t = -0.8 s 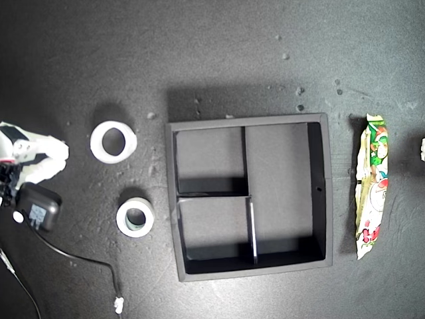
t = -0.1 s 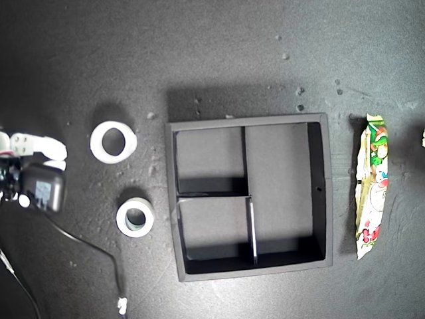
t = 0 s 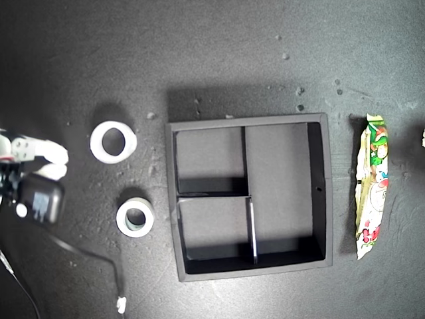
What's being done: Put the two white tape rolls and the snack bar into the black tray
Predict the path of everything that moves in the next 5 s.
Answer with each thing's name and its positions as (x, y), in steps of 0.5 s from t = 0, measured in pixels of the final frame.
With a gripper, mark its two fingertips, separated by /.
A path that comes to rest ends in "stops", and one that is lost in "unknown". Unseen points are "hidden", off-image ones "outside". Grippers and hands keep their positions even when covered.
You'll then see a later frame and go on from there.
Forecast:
white tape roll: (114, 142) (114, 142) (114, 142) (114, 142) (114, 142) (114, 138) (119, 137) (164, 157) (184, 165) hidden (206, 172)
colorful wrapped snack bar: (372, 185) (372, 185) (372, 185) (372, 185) (372, 185) (372, 185) (372, 185) (372, 185) (380, 172) (352, 183) (328, 186)
left gripper: (67, 157)/(65, 171) (98, 165)/(84, 187) (113, 152)/(95, 180) (120, 173)/(100, 199) (116, 144)/(98, 174) (119, 141)/(109, 159) (124, 143)/(114, 158) (169, 160)/(158, 177) (189, 166)/(178, 184) (207, 169)/(197, 186) (213, 172)/(195, 197)
right gripper: (423, 134)/(422, 142) (424, 129)/(423, 138) (416, 124)/(414, 130) (402, 112)/(400, 121) (410, 140)/(408, 160) (399, 163)/(400, 172) (378, 171)/(387, 175) (357, 173)/(370, 176) (367, 160)/(376, 164) (333, 173)/(343, 176) (308, 178)/(318, 181)

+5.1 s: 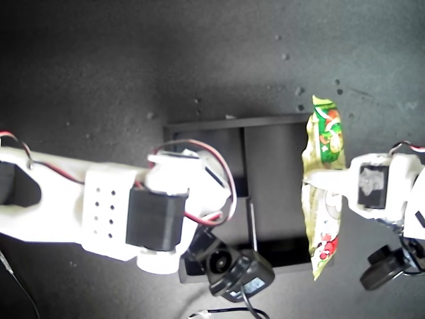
white tape roll: hidden (135, 217) (135, 217) (135, 217) (133, 217) (127, 210) (177, 219) (215, 225) (208, 226) stops
colorful wrapped snack bar: (323, 185) (265, 175) (266, 179) stops
left gripper: (213, 173)/(194, 199) (158, 185)/(150, 215) (142, 206)/(129, 233) (136, 220)/(120, 245) (140, 220)/(126, 238) (133, 213)/(121, 230) (183, 223)/(172, 242) (225, 228)/(211, 246) (200, 227)/(186, 251) (129, 162)/(121, 180) (83, 146)/(78, 160)
right gripper: (303, 178)/(314, 181) (252, 181)/(267, 184) (309, 150)/(318, 155) (356, 129)/(361, 137) (387, 127)/(389, 136) (405, 138)/(405, 150) (405, 140)/(405, 152) (404, 140)/(404, 152) (404, 139)/(404, 151) (410, 137)/(409, 149) (417, 140)/(415, 152)

